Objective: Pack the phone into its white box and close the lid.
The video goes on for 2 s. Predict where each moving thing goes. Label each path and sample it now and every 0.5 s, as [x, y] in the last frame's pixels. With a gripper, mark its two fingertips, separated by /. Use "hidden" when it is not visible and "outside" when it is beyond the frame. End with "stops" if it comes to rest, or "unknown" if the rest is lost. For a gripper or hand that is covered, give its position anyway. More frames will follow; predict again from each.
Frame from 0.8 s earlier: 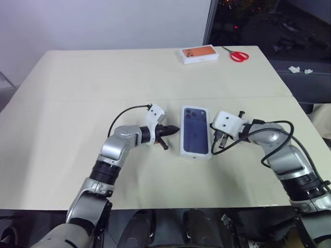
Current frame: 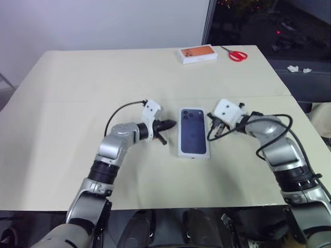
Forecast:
left gripper: [176, 122]/[176, 123] [181, 116]/[181, 117] [178, 130]/[178, 132] [163, 130]/[167, 137] [143, 120]/[154, 135]
right gripper: [207, 114]/[207, 115] [201, 117]/[201, 118] [199, 133]/[199, 135] [201, 131]/[199, 141] [203, 121]/[198, 144]

